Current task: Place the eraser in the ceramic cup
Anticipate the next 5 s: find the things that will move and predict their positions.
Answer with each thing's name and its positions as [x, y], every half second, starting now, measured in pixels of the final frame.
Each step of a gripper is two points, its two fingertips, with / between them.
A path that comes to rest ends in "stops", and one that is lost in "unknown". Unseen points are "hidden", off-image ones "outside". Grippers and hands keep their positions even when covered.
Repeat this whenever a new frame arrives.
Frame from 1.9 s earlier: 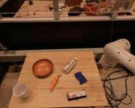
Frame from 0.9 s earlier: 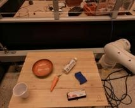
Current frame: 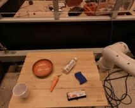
robot's right gripper: [102, 80]/[97, 64] [100, 82]/[94, 67] [96, 86]/[89, 71] [92, 90]/[84, 75] [89, 93]/[80, 78] [86, 96]/[78, 81] [86, 97]/[78, 82] [85, 98]/[77, 83] [85, 99]/[77, 84] [85, 100]/[77, 85] [85, 101]/[77, 86]

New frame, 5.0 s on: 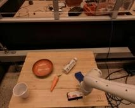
black eraser with white label: [77, 95] [77, 95] [77, 95] [76, 96] [77, 94] [77, 91] [77, 87] [76, 84] [73, 81] [69, 79] [65, 78]
robot's right gripper: [85, 101]/[77, 86] [84, 101]/[78, 88] [83, 100]/[78, 90] [81, 96]/[79, 92] [81, 92]/[80, 91] [82, 89]/[81, 88] [81, 85]/[81, 84] [80, 82]/[79, 81] [78, 79]/[77, 78] [74, 77]/[73, 76] [70, 76]/[70, 75]

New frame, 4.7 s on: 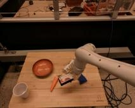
black eraser with white label: [67, 79] [64, 78] [60, 77] [57, 76] [53, 76] [48, 77] [43, 78] [38, 78] [35, 79] [31, 80] [28, 81]
robot's right gripper: [73, 77]/[72, 76] [69, 75]/[68, 74] [66, 73]/[65, 72] [63, 73]/[62, 72] [58, 73]/[57, 72] [54, 73]/[53, 73] [49, 73]/[48, 72] [44, 74]/[43, 73] [40, 74]/[39, 73] [36, 75]/[35, 74] [34, 76]/[33, 75]

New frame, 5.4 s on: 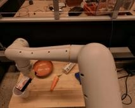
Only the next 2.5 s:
black eraser with white label: [25, 83] [21, 83] [19, 82] [18, 83] stops
robot's right gripper: [30, 77]/[29, 76] [26, 77]/[25, 77] [25, 78]/[22, 77] [24, 78]/[22, 76] [26, 79]/[20, 77] [30, 81]/[16, 75]

